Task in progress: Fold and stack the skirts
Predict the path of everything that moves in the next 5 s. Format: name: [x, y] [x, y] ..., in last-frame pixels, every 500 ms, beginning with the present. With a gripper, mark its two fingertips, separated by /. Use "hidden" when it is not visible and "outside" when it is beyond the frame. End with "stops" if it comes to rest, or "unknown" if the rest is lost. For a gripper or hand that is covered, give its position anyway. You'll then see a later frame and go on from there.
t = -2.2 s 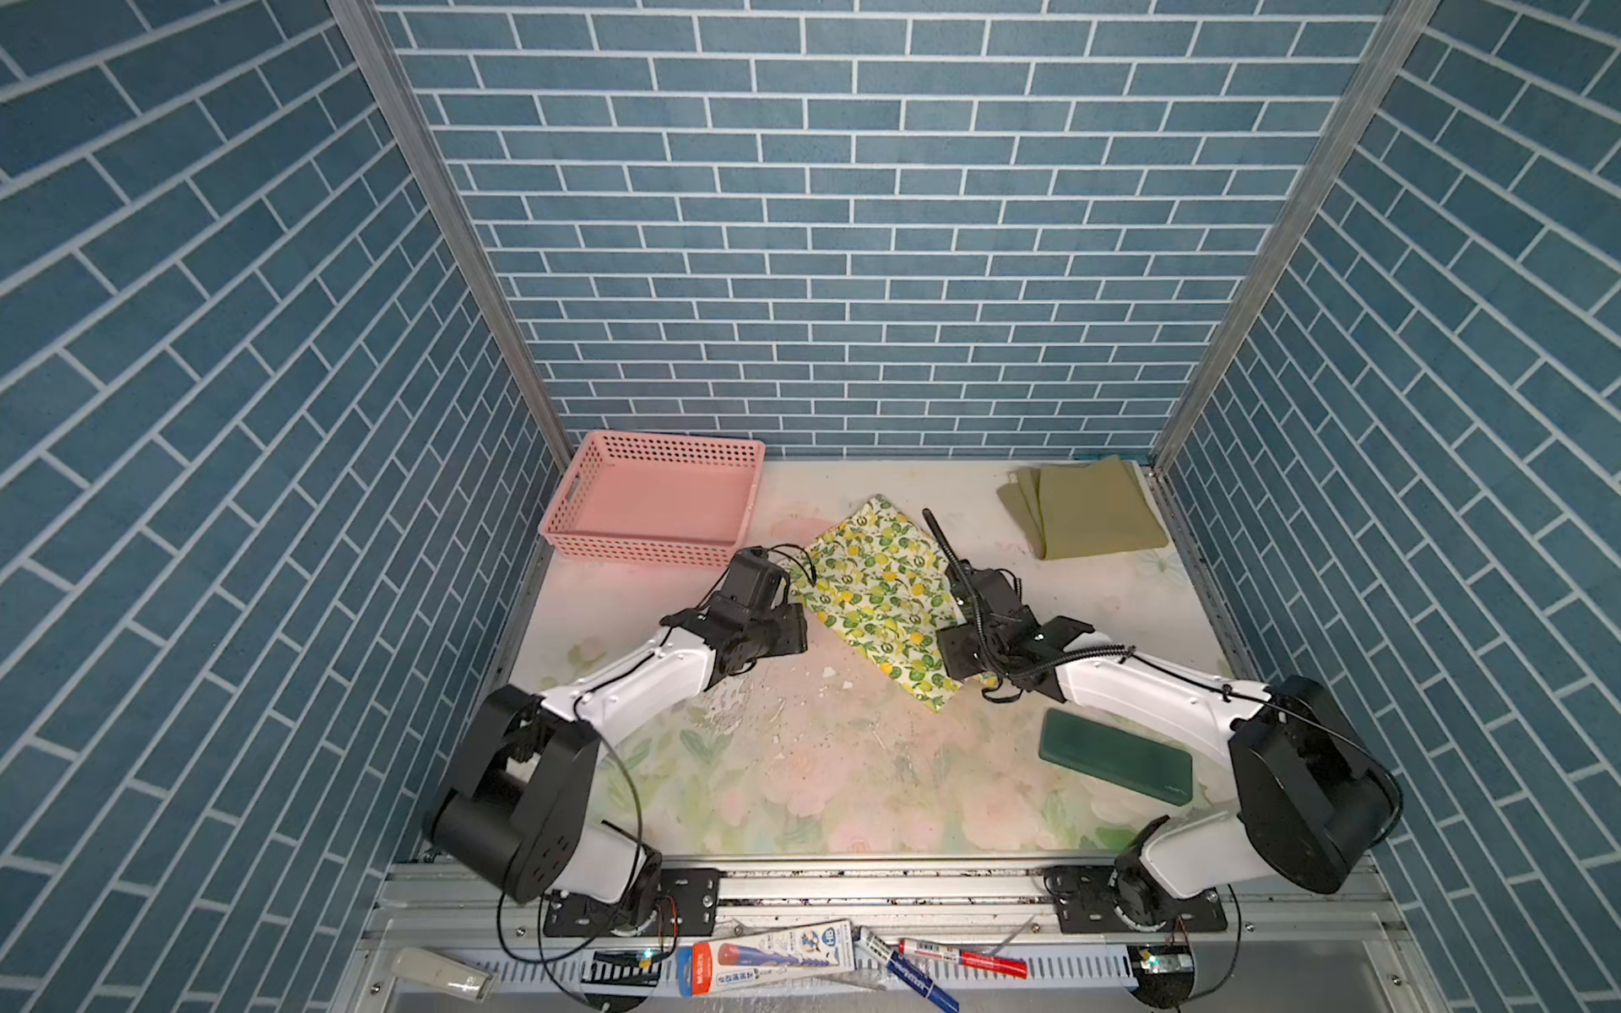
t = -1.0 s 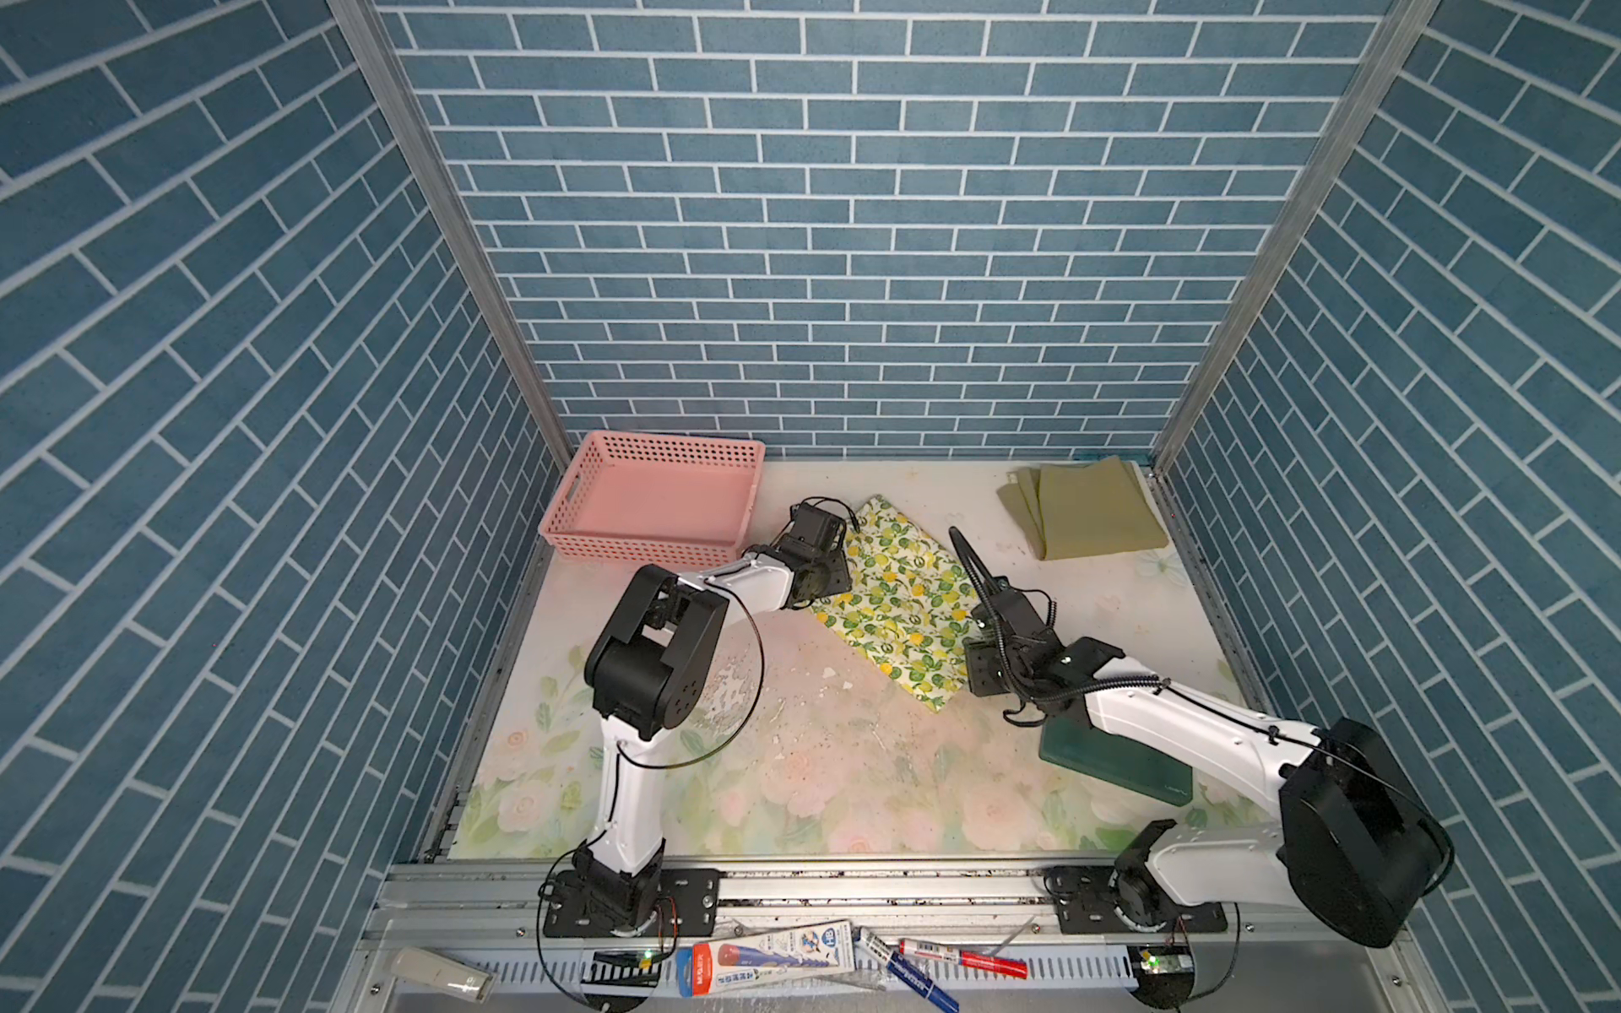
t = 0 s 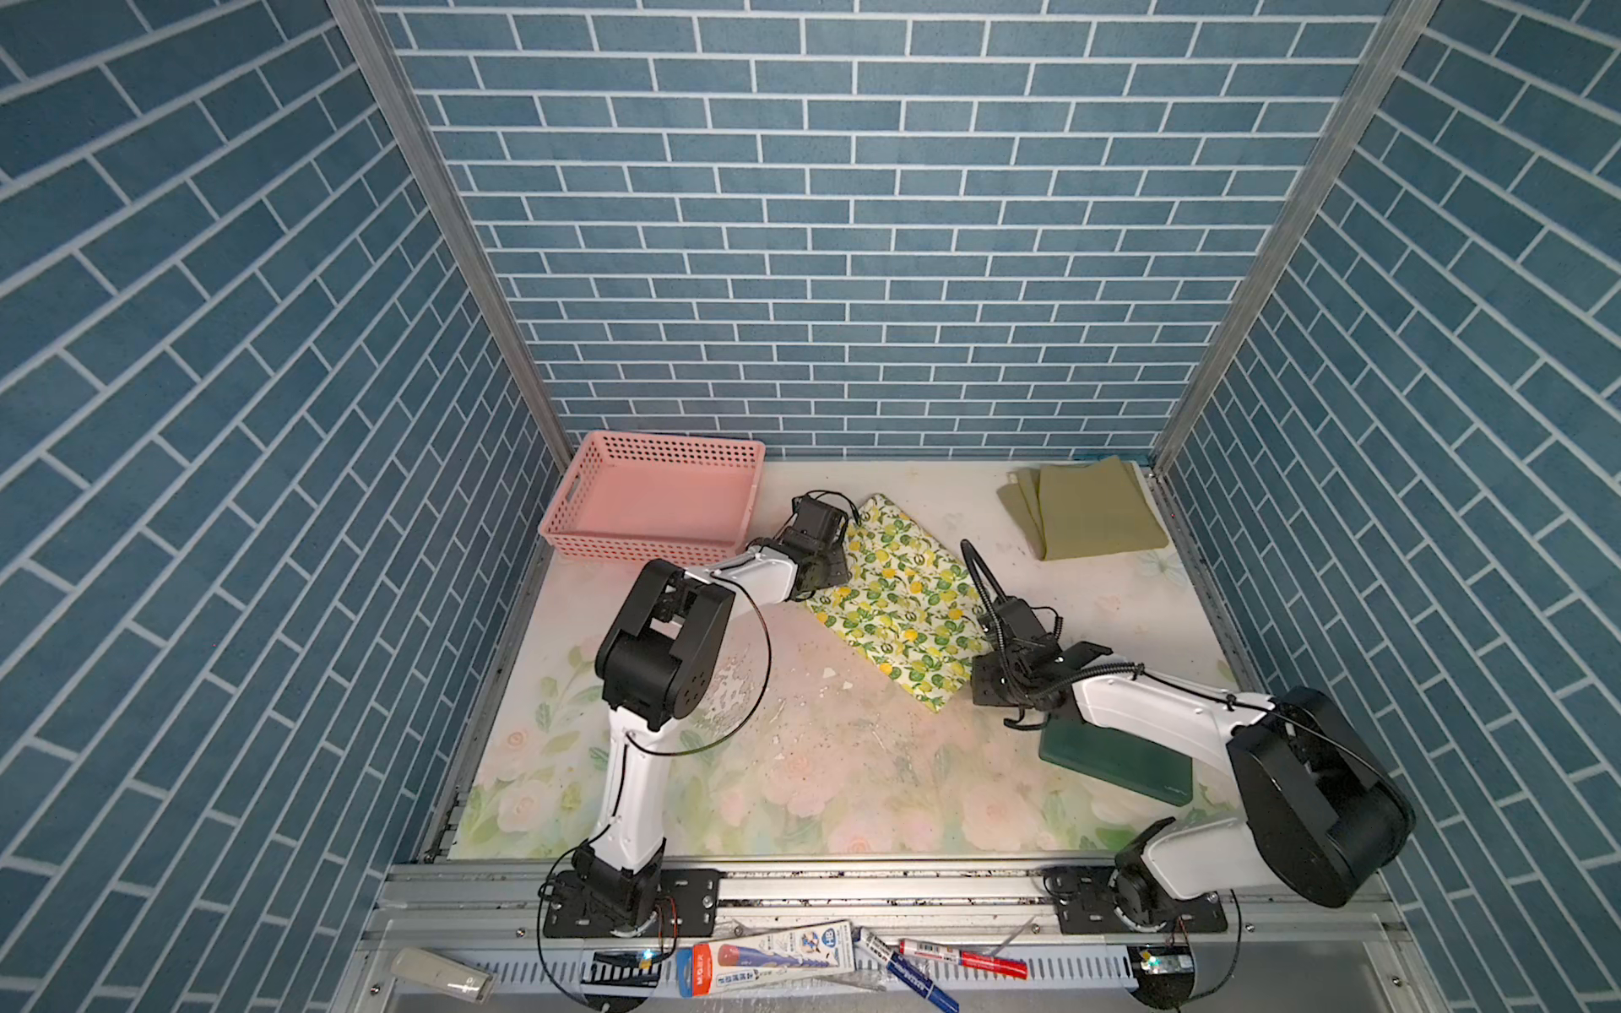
lemon-print skirt: [894, 600] [893, 600] [890, 598] [891, 599] [894, 600] [894, 600] [894, 600] [899, 599] [922, 593] [946, 588] [943, 590]
robot's left gripper: [826, 568]/[827, 568] [826, 567]/[827, 567] [819, 531]/[819, 531] [793, 558]/[793, 558] [779, 576]/[800, 573] [779, 577]/[806, 574] [785, 572]/[812, 570] [784, 558]/[810, 555] [787, 558]/[812, 556] [814, 587]/[841, 588] [837, 589]/[838, 589]
robot's right gripper: [973, 680]/[1001, 682] [977, 675]/[978, 675] [971, 652]/[972, 652] [940, 676]/[942, 676] [941, 664]/[977, 665] [975, 647]/[1012, 662] [984, 634]/[1017, 659] [988, 636]/[989, 637] [1051, 579]/[1055, 582] [1051, 589]/[1088, 610] [1036, 624]/[1067, 646]

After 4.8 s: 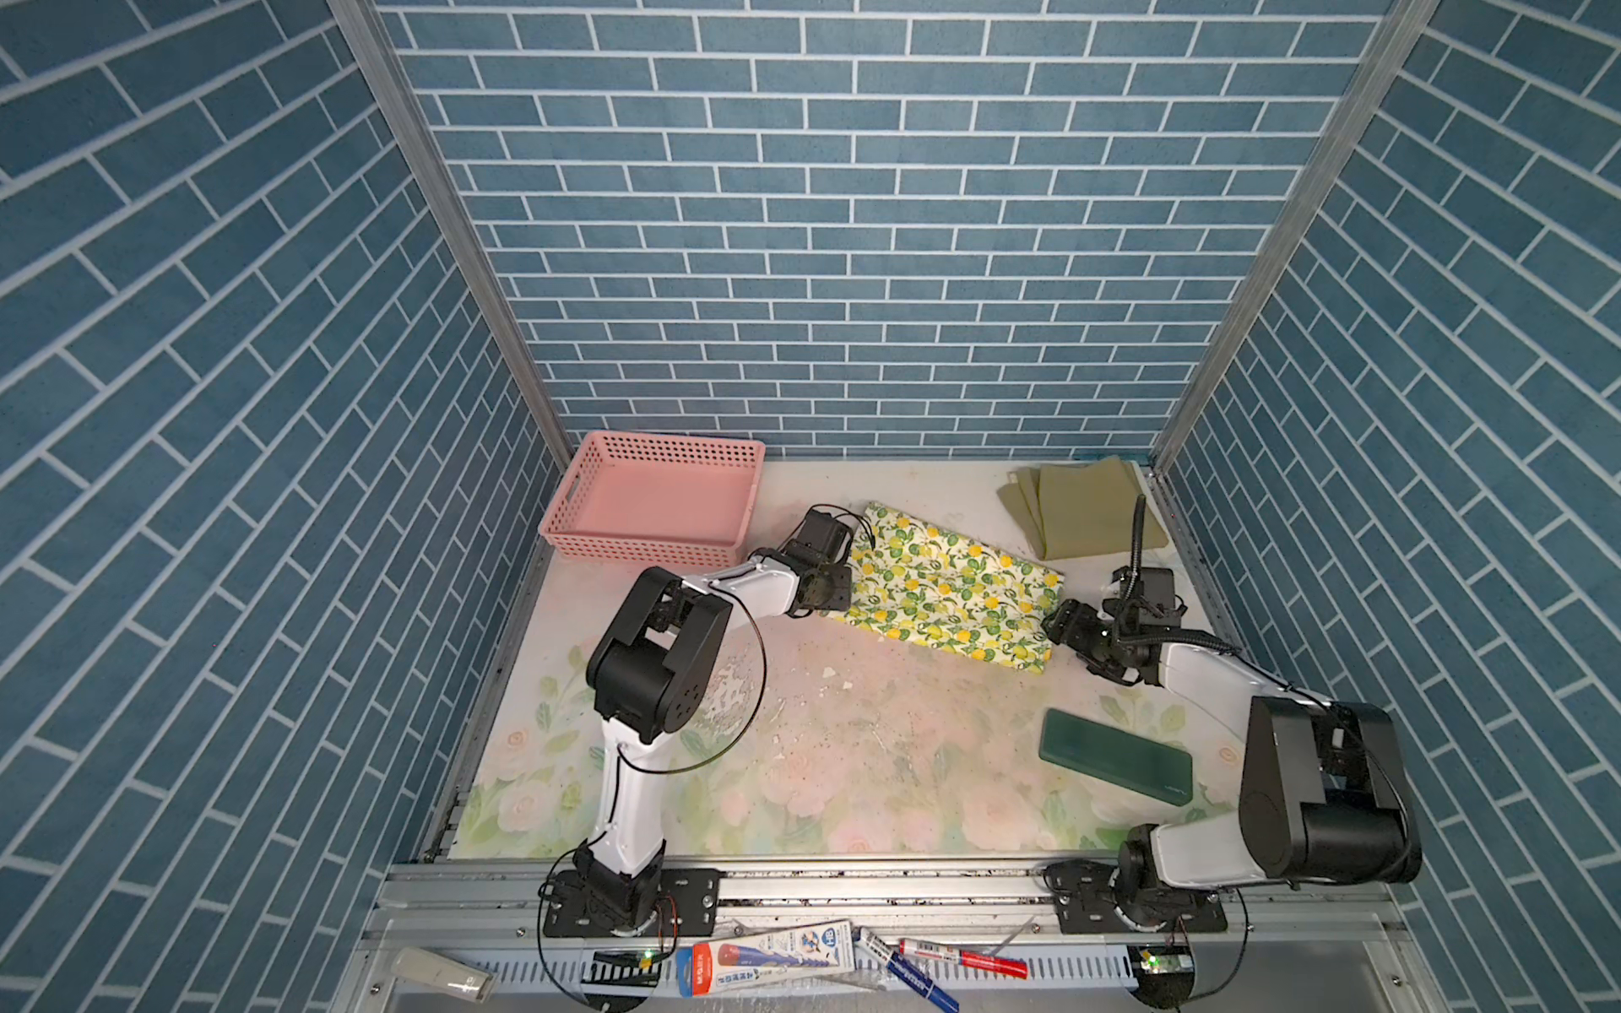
lemon-print skirt: [947, 588] [931, 596] [913, 612] stops
robot's left gripper: [821, 591]/[845, 592] [824, 608]/[825, 608] [803, 650]/[806, 650] [782, 647]/[812, 645] [798, 669]/[825, 669] [818, 663]/[819, 663] [820, 651]/[821, 651] [815, 651]/[819, 651] [813, 651]/[822, 652] [816, 651]/[817, 651] [804, 635]/[805, 635]
robot's right gripper: [1044, 624]/[1080, 648] [1023, 614]/[1044, 628] [997, 604]/[1022, 617] [1018, 626]/[1049, 640] [1016, 640]/[1039, 651] [1017, 646]/[1031, 652] [1022, 636]/[1023, 636] [1027, 616]/[1028, 616] stops

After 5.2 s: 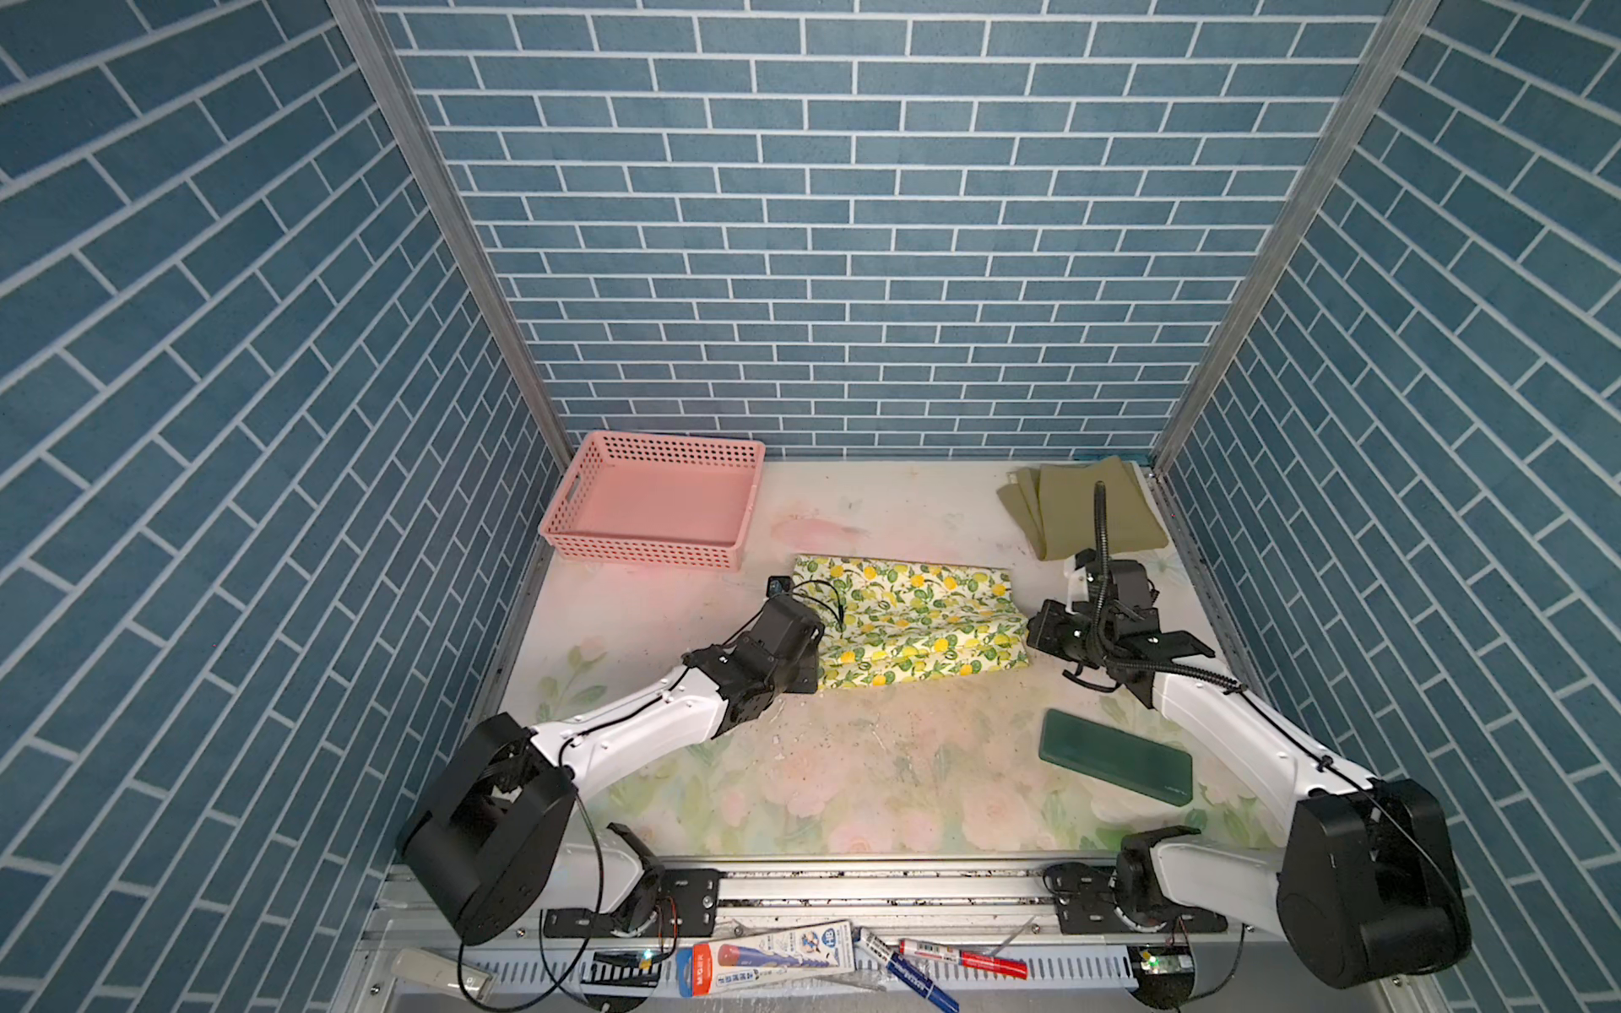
robot's left gripper: [799, 655]/[799, 655] [805, 677]/[805, 677] [811, 661]/[811, 661] [797, 683]/[819, 683] [789, 643]/[835, 646] [781, 631]/[825, 631] [800, 622]/[815, 622] [816, 618]/[817, 618] [821, 618]/[823, 618] [831, 622]/[833, 622] [830, 631]/[832, 631]
robot's right gripper: [1030, 625]/[1030, 625] [1024, 640]/[1025, 640] [1027, 616]/[1027, 616] [1022, 651]/[1038, 656] [1012, 608]/[1050, 622] [1003, 619]/[1032, 633] [997, 616]/[998, 617] [1006, 595]/[1008, 596] [982, 584]/[984, 584] [909, 576]/[911, 576] [860, 596]/[861, 597]

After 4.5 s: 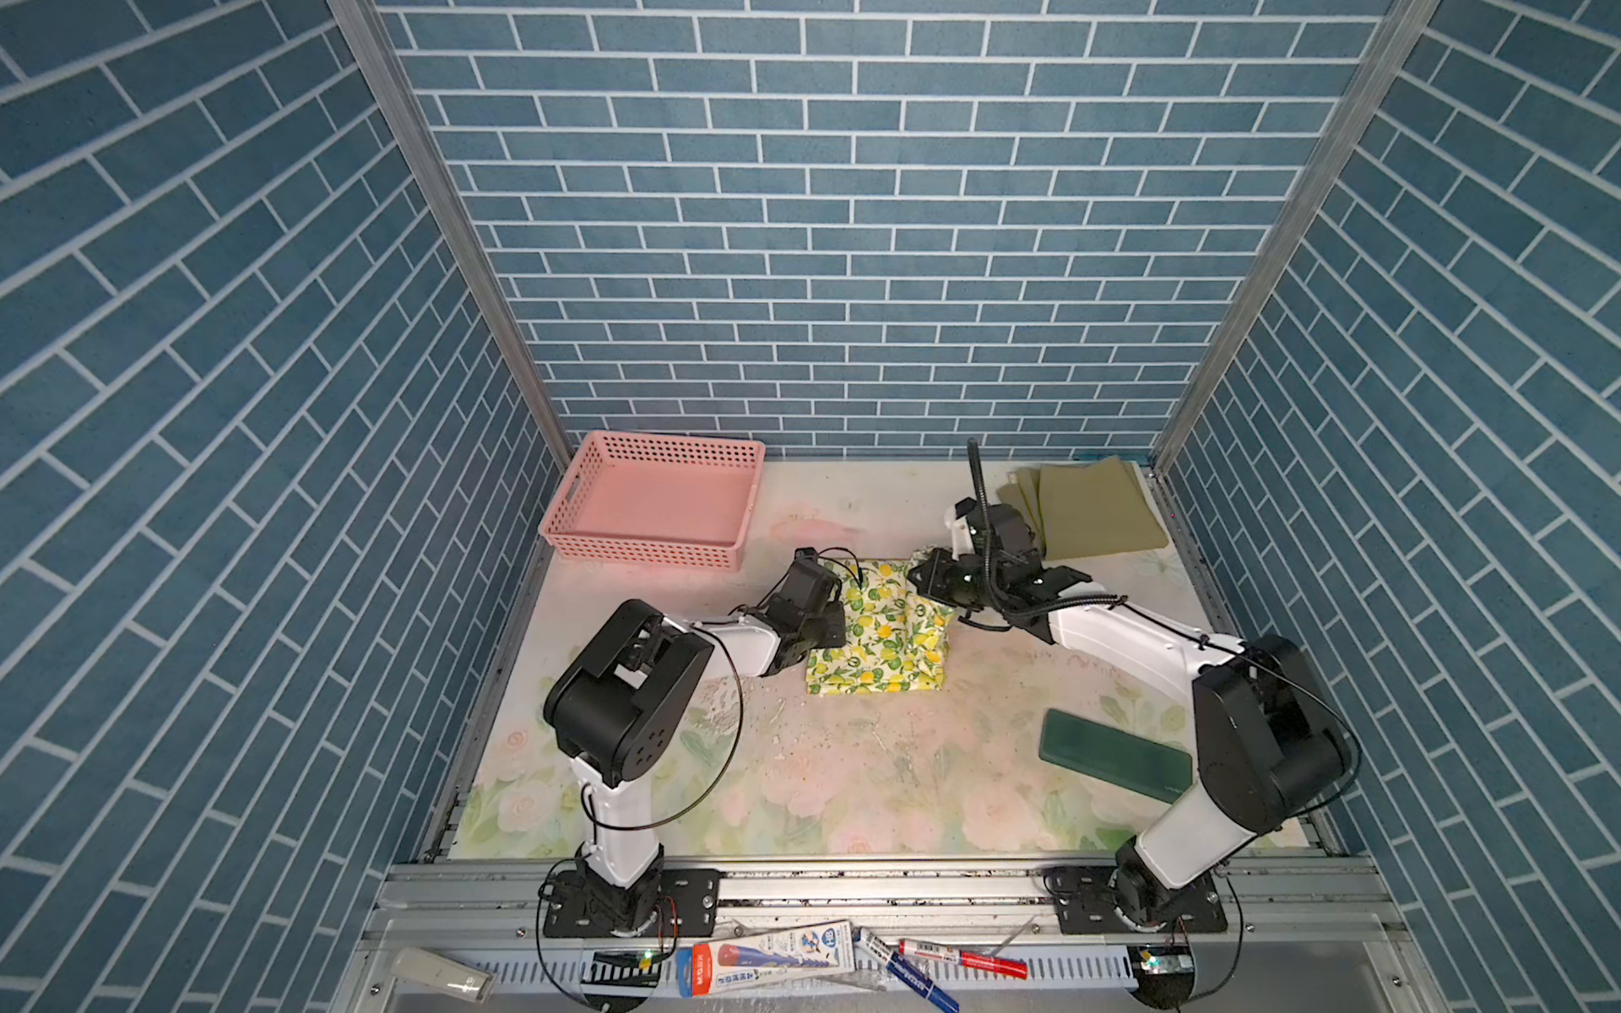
lemon-print skirt: [879, 626] [876, 632] [874, 638] [887, 636] [917, 643] [917, 643] [917, 643] [915, 640] [911, 645] stops
robot's left gripper: [831, 622]/[833, 622] [830, 631]/[832, 631] [829, 633]/[830, 633] [842, 636]/[844, 636] [842, 638]/[869, 637] [849, 601]/[883, 605] [883, 589]/[911, 599] [908, 583]/[909, 584] [900, 583]/[901, 584] [886, 606]/[887, 606] [881, 603]/[890, 599]
robot's right gripper: [910, 576]/[911, 576] [860, 596]/[861, 597] [866, 571]/[887, 582] [942, 565]/[965, 576] [988, 575]/[1017, 584] [993, 586]/[1023, 594] [996, 586]/[1027, 594] [998, 592]/[1028, 600] [998, 591]/[1029, 598] [998, 605]/[1029, 611] [936, 634]/[971, 628]

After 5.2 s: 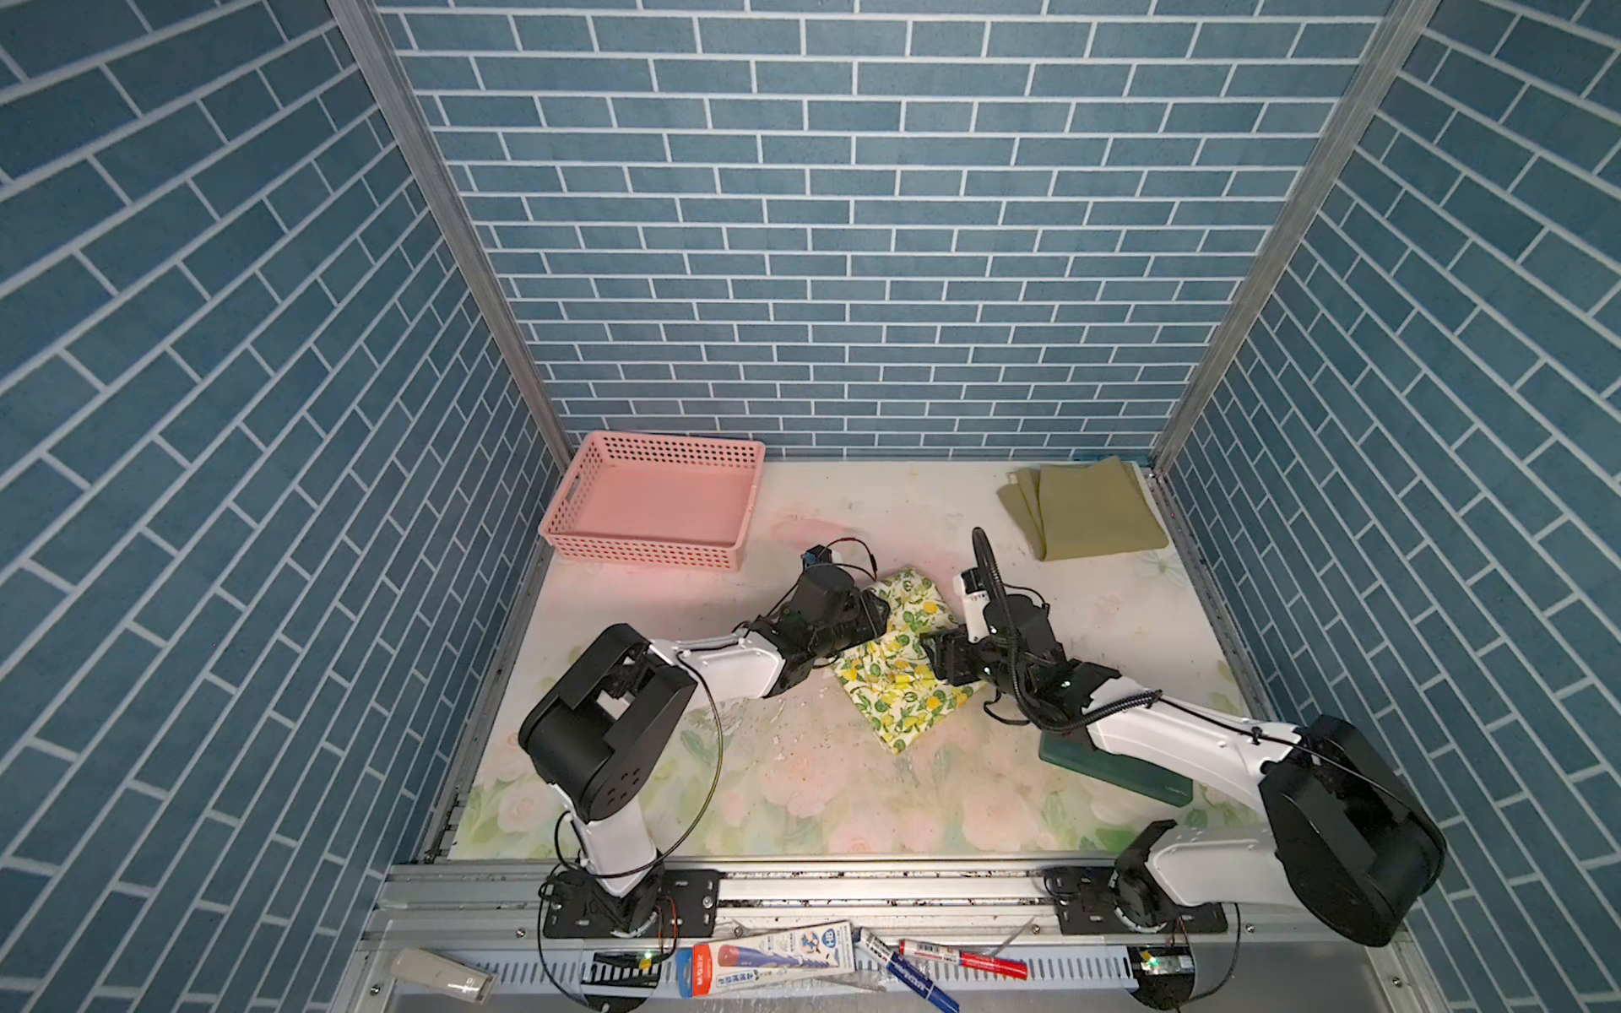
robot's left gripper: [865, 617]/[889, 607] [840, 626]/[866, 613] [828, 630]/[854, 621] [836, 633]/[856, 628] [839, 628]/[859, 623] [841, 627]/[860, 622] [844, 626]/[858, 622] [849, 624]/[861, 620] [841, 623]/[862, 617] [822, 640]/[841, 636] [835, 647]/[836, 647]
robot's right gripper: [922, 638]/[957, 630] [891, 650]/[926, 638] [902, 659]/[934, 639] [887, 707]/[910, 677] [892, 701]/[912, 671] [887, 682]/[895, 669] [890, 663]/[892, 661] [900, 665]/[901, 664] [919, 658]/[920, 657] [939, 647]/[940, 646] [933, 629]/[935, 628]

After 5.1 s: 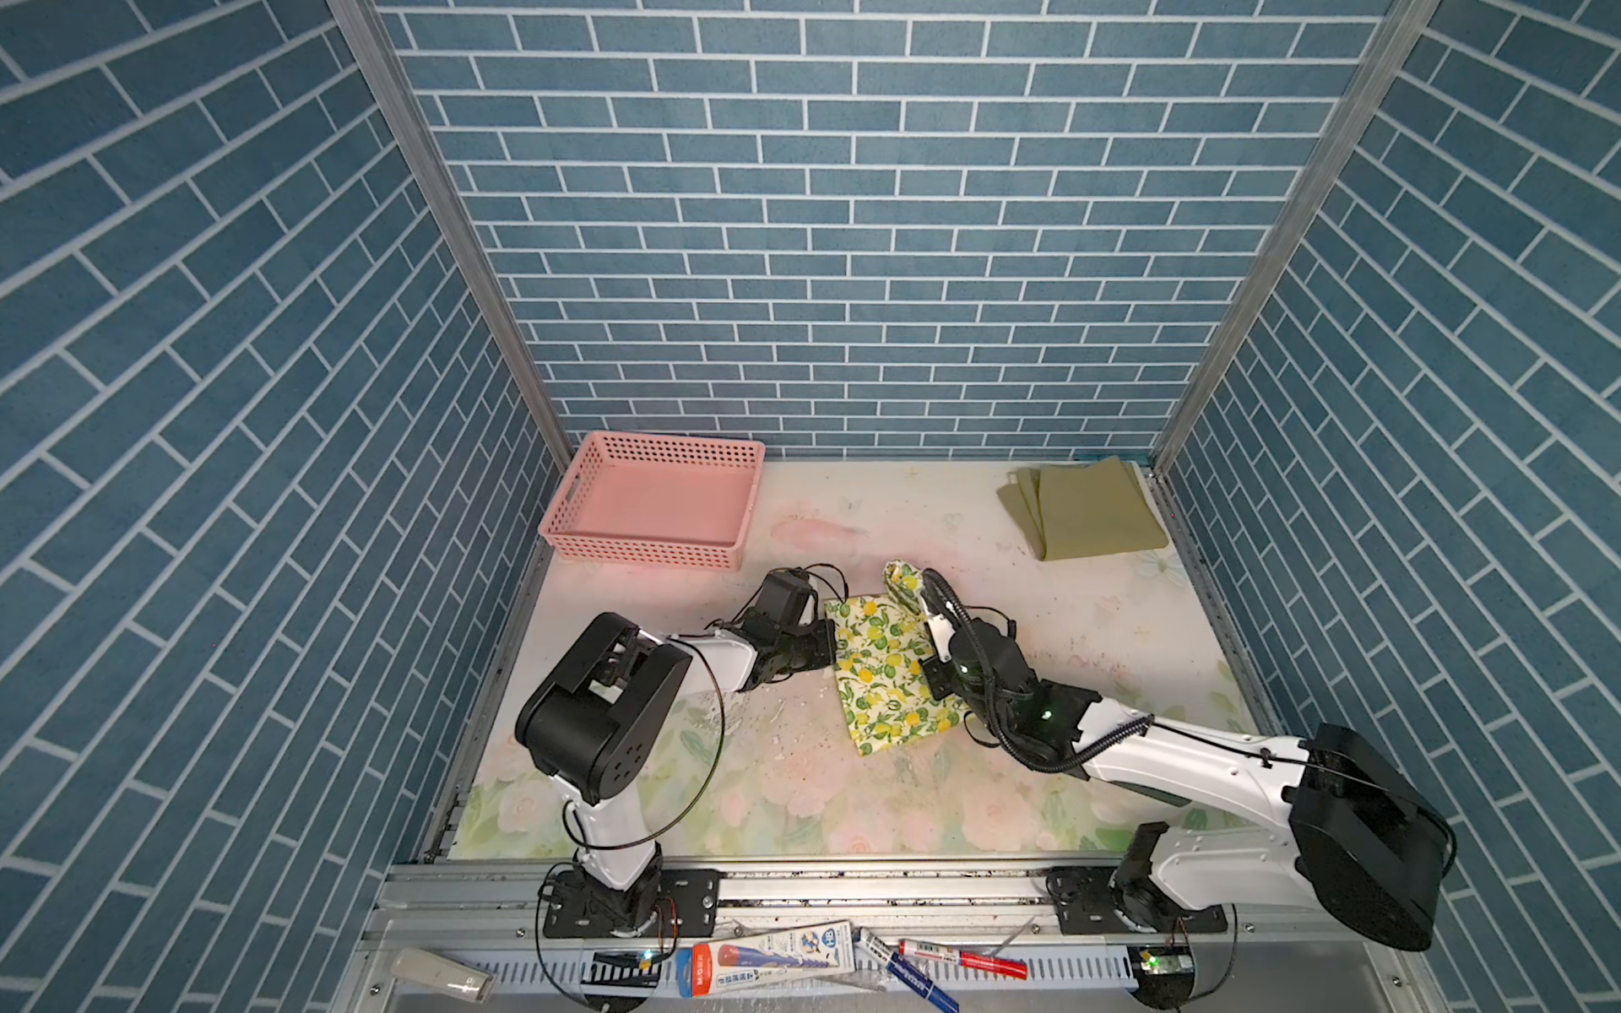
robot's left gripper: [835, 647]/[836, 647] [836, 646]/[836, 646] [836, 645]/[837, 645] [834, 646]/[834, 646] [829, 648]/[833, 647] [804, 637]/[818, 633] [835, 651]/[842, 649] stops
robot's right gripper: [927, 626]/[929, 625] [868, 664]/[870, 663] [844, 686]/[846, 685] [850, 710]/[851, 709] [842, 719]/[844, 718] [840, 718]/[841, 717] [839, 718]/[840, 716] [843, 724]/[856, 712] [892, 669]/[911, 661] [905, 692]/[920, 691] [896, 618]/[911, 619]

